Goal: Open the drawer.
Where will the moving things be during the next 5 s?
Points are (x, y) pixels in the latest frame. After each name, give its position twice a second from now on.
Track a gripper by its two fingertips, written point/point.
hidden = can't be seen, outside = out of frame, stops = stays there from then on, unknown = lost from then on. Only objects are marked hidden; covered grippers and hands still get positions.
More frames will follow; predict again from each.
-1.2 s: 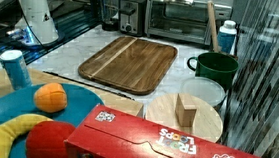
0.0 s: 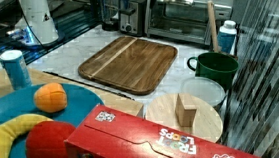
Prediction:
wooden drawer with black handle: (66, 111) (66, 111) (66, 111) (66, 111) (66, 111) (66, 111) (66, 111) (66, 111) (66, 111) (68, 109) (73, 104)
black robot gripper: (106, 15)/(126, 9) (103, 28)/(123, 20) (99, 40)/(119, 32) (96, 52)/(116, 44) (103, 61)/(120, 51) (107, 69)/(121, 59) (89, 80)/(104, 75) (83, 85)/(102, 83) (87, 87)/(108, 85) (94, 86)/(115, 83) (101, 82)/(122, 79)

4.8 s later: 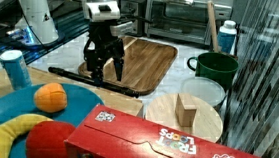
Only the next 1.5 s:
wooden drawer with black handle: (70, 107) (79, 98) (88, 89) (98, 79)
black robot gripper: (98, 86)/(119, 81) (107, 78)/(127, 75) (116, 70)/(135, 68) (126, 62)/(143, 61)

